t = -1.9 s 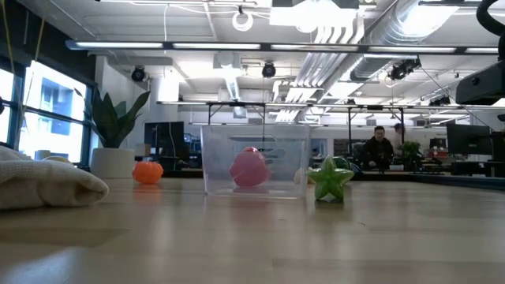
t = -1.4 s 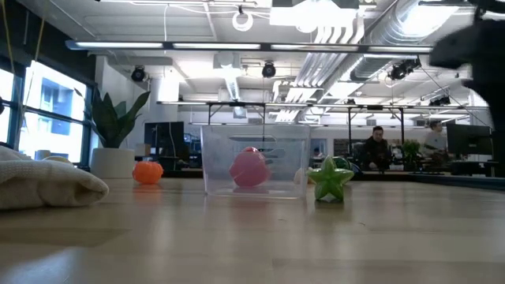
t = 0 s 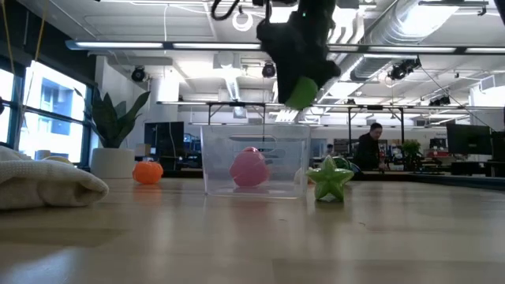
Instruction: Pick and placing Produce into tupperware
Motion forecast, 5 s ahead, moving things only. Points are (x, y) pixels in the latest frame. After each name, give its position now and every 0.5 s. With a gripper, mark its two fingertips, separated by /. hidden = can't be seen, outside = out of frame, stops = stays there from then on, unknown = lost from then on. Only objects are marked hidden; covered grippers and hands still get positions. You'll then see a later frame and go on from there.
green pear: (301, 93) (296, 118) (288, 138) (282, 151) (282, 157) (283, 161) (284, 164) (285, 166) (284, 166) (282, 166) (280, 168)
robot's right gripper: (284, 105)/(299, 111) (277, 130)/(287, 137) (271, 149)/(283, 154) (265, 163)/(277, 167) (265, 170)/(278, 172) (268, 179)/(281, 181) (268, 179)/(280, 180) (274, 180)/(276, 178) (271, 179)/(274, 177) (267, 178)/(270, 176) (264, 181)/(268, 178)

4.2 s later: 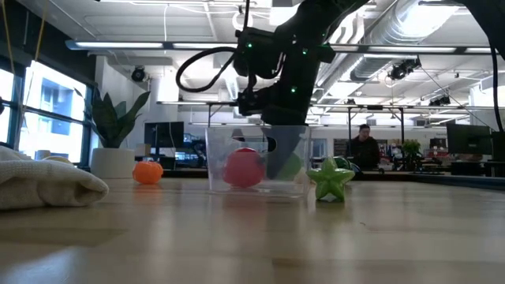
green pear: (284, 166) (281, 166) (279, 170) (276, 170) (275, 171) stops
robot's right gripper: (270, 179)/(273, 177) (265, 178)/(269, 176) (264, 182)/(268, 180) (264, 182)/(270, 180) (262, 166)/(268, 165) (253, 138)/(264, 140) (243, 137)/(265, 143) (235, 147)/(255, 153) (229, 145)/(243, 150) (225, 153)/(237, 159) (228, 154)/(238, 159)

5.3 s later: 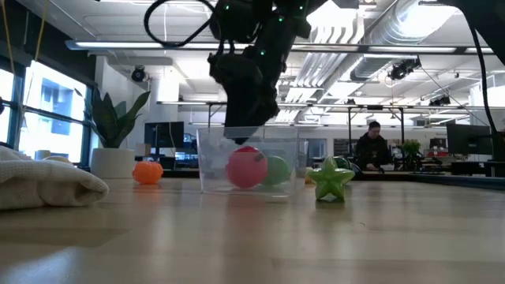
round red fruit: (246, 167) (253, 168) (258, 168) stops
robot's right gripper: (227, 139)/(237, 145) (246, 130)/(252, 136) (279, 135)/(279, 139) (294, 95)/(304, 99) (366, 59)/(392, 61) outside outside outside outside outside outside

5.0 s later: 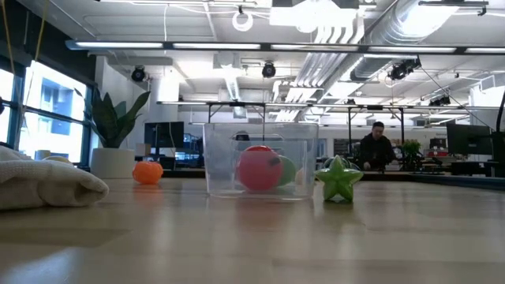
robot's right gripper: outside outside outside outside outside outside outside outside outside outside (236, 74)/(239, 83)

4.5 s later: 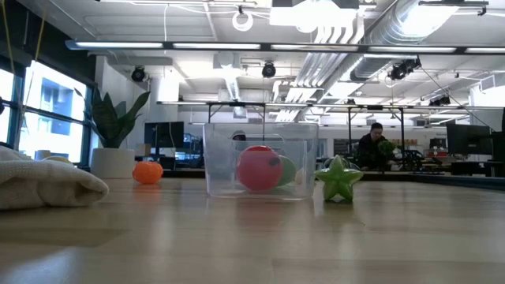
dark purple fruit: hidden hidden hidden (258, 147) (252, 153) (245, 159) (240, 168) (240, 177) stops
robot's right gripper: outside (236, 74)/(239, 83) (253, 132)/(256, 136) (246, 148)/(249, 152) (237, 150)/(239, 155) (236, 167)/(238, 170) (236, 167)/(239, 171) (243, 152)/(245, 158) (281, 68)/(279, 77) (330, 34)/(336, 48) (347, 119)/(365, 132)

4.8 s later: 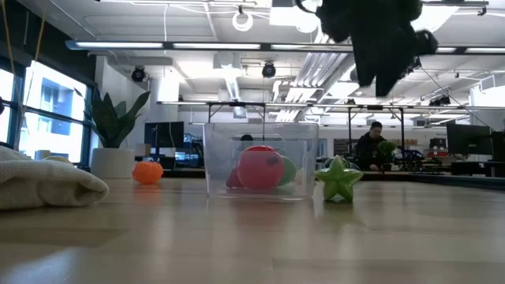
green starfruit: (339, 180) (339, 180) (339, 180) (339, 180) (381, 182) (410, 183) stops
robot's right gripper: (365, 87)/(381, 97) (342, 135)/(361, 146) (334, 140)/(342, 148) (326, 155)/(330, 159) (365, 172)/(363, 175) (381, 158)/(380, 164) (395, 98)/(409, 104) (388, 91)/(415, 100) (380, 91)/(415, 99) (368, 135)/(410, 140) (386, 143)/(438, 146)

